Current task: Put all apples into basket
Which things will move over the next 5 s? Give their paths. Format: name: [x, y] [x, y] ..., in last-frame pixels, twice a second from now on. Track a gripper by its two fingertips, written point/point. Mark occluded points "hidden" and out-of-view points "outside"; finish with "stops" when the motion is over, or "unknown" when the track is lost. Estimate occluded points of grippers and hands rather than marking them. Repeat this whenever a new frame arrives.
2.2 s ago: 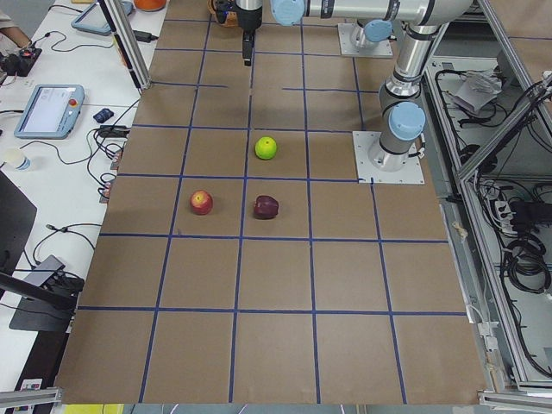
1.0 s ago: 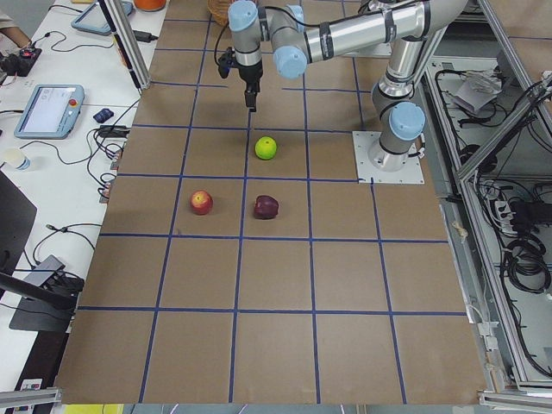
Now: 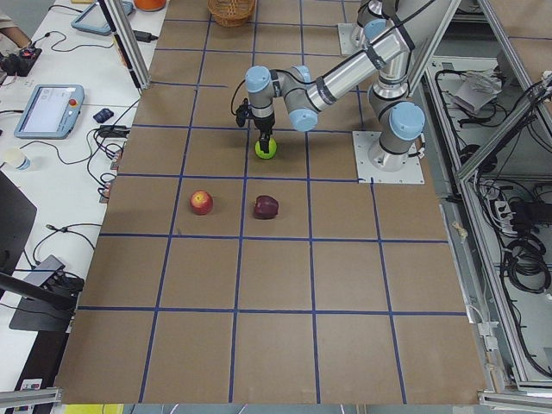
green apple: [266, 148] [261, 135] [255, 122] [254, 97] [253, 82] stops
robot's left gripper: [267, 153]/[270, 136] [264, 154]/[267, 139] [258, 135]/[257, 120] [254, 95]/[251, 81] [255, 88]/[252, 75] [252, 87]/[249, 72] [248, 84]/[247, 68] [244, 110]/[249, 93] [248, 153]/[255, 133] [252, 199]/[261, 178] [259, 211]/[268, 191]
robot's right gripper: outside outside outside outside outside outside [260, 6]/outside [246, 38]/[251, 27] [244, 66]/[250, 54] [243, 78]/[250, 66] [244, 84]/[250, 73]

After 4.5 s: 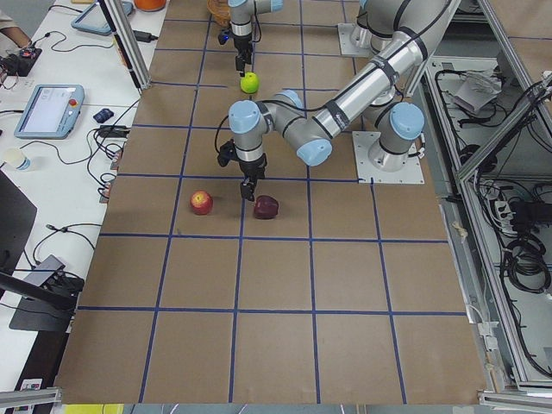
green apple: [249, 83] [249, 83] [249, 83] [248, 74] [241, 44] [235, 14] hidden hidden hidden hidden [234, 1]
dark red apple: [266, 207] [266, 205] [266, 204] [265, 190] [260, 146] [256, 102] [253, 83] [252, 84] [252, 85] hidden hidden
robot's left gripper: [252, 198]/[261, 178] [259, 211]/[268, 191] [261, 215]/[269, 196] [262, 205]/[268, 188] [261, 159]/[264, 143] [256, 107]/[253, 94] [252, 86]/[248, 74] [251, 85]/[247, 70] [240, 83]/[236, 67] [217, 105]/[219, 88] [203, 165]/[209, 146]
robot's right gripper: [243, 78]/[250, 66] [244, 84]/[250, 73] [245, 89]/[251, 77] [245, 89]/[250, 79] [234, 59]/[241, 50] [225, 17]/[231, 7] outside outside outside outside outside

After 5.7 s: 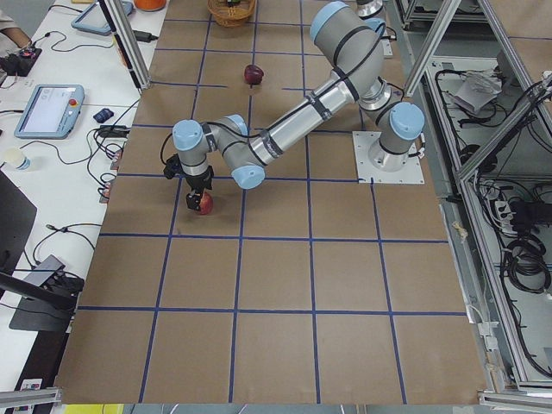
red-yellow apple: [201, 203] [200, 205] [209, 178] [219, 148] [229, 120] [241, 100] [250, 83] stops
robot's left gripper: [200, 213]/[210, 193] [197, 214]/[206, 195] [197, 191]/[205, 176] [217, 151]/[222, 136] [234, 118]/[236, 104] [246, 98]/[246, 86] [255, 86]/[252, 74] [254, 85]/[251, 73] [256, 77]/[252, 62] [262, 71]/[259, 55] [273, 71]/[273, 55]
robot's right gripper: [231, 18]/[233, 7] [234, 52]/[238, 41] [240, 71]/[245, 59] [245, 78]/[249, 67] [250, 85]/[254, 73] [249, 80]/[253, 70] [239, 36]/[244, 26] [233, 3]/outside [231, 0]/outside [233, 6]/outside [234, 7]/outside

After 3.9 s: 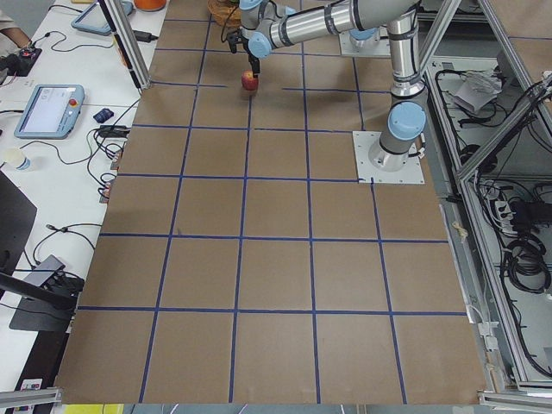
robot's left gripper: [255, 78]/[251, 63] [261, 71]/[258, 56] [273, 71]/[272, 55] [271, 70]/[270, 53] [263, 67]/[262, 50] stops
robot's right gripper: outside [233, 5]/outside [234, 7]/outside outside [235, 2]/outside [234, 32]/[239, 22] [234, 66]/[241, 55] [237, 82]/[244, 70] [243, 85]/[249, 73] [247, 90]/[253, 77] [244, 83]/[249, 73]

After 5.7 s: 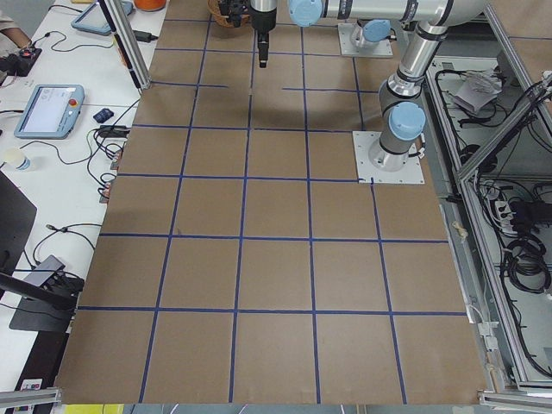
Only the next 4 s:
robot's right gripper: [230, 26]/[237, 17] [232, 7]/outside [231, 13]/[234, 3] [230, 17]/[233, 7] [233, 12]/[236, 1] outside outside outside outside

